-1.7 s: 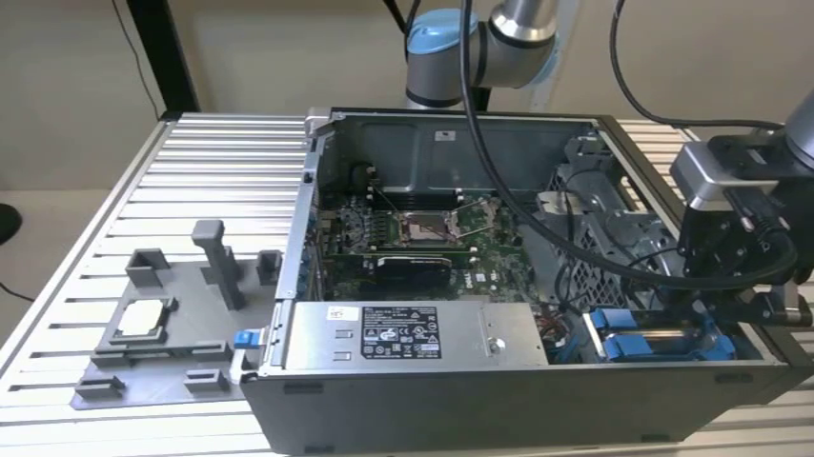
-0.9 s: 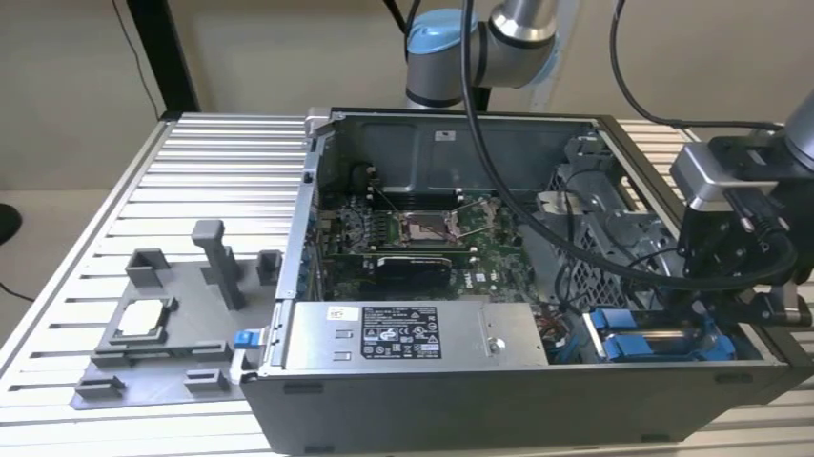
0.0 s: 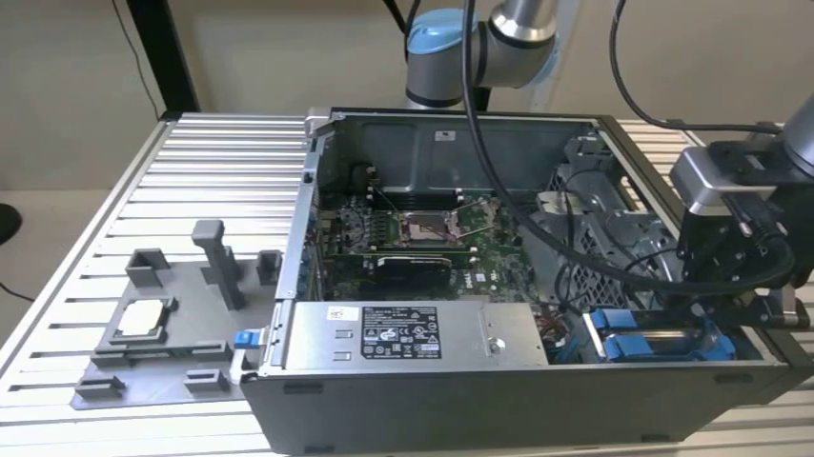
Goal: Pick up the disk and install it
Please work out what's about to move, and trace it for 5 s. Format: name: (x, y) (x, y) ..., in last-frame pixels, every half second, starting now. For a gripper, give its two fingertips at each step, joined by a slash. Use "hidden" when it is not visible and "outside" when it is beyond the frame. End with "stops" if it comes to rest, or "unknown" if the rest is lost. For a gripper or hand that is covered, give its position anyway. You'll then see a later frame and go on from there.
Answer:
black robot gripper: (665, 320)/(661, 314) (665, 320)/(661, 314) (665, 320)/(661, 314) (665, 320)/(661, 314) (667, 319)/(663, 312) (674, 314)/(669, 303) (682, 309)/(675, 294) (689, 304)/(681, 286) (697, 300)/(687, 277) (703, 299)/(692, 277) (708, 299)/(697, 277)

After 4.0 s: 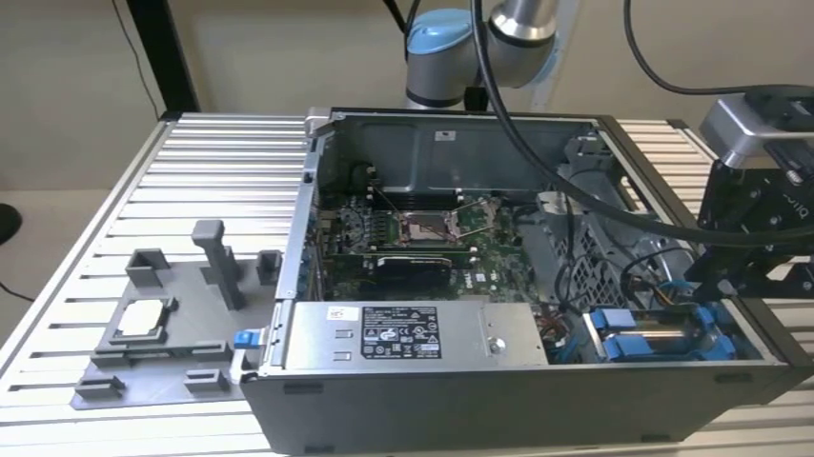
black robot gripper: (697, 300)/(687, 277) (703, 299)/(692, 277) (708, 299)/(697, 277) (714, 299)/(702, 277) (720, 298)/(707, 277) (721, 297)/(708, 275) stops

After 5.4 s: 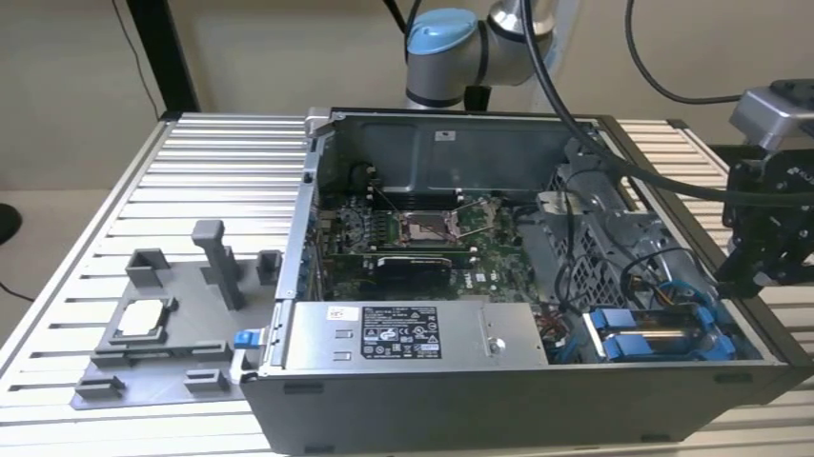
black power cable connector: (717, 293) (717, 293) (717, 293) (717, 293) (717, 293) (717, 293) (717, 293) (716, 293) (714, 293) (706, 292) (689, 289)
black robot gripper: (722, 297)/(716, 278) (722, 295)/(715, 276) (721, 295)/(715, 277) (722, 297)/(717, 279) (722, 297)/(717, 279) (722, 297)/(717, 279) (722, 297)/(717, 280) (720, 295)/(715, 286) (717, 294)/(713, 288) (708, 293)/(705, 286) (692, 291)/(688, 284)

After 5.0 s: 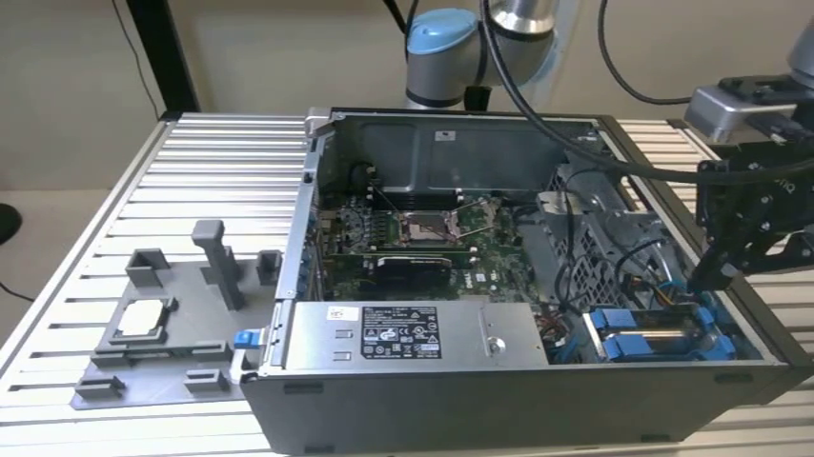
black power cable connector: (689, 289) (673, 289) (663, 289) (661, 291) (659, 293) (657, 295) (655, 299) (654, 302) stops
black robot gripper: (692, 291)/(688, 284) (676, 290)/(672, 284) (666, 290)/(662, 284) (663, 292)/(660, 286) (661, 294)/(658, 287) (659, 295)/(655, 289) (657, 299)/(653, 293) (656, 302)/(653, 296) stops

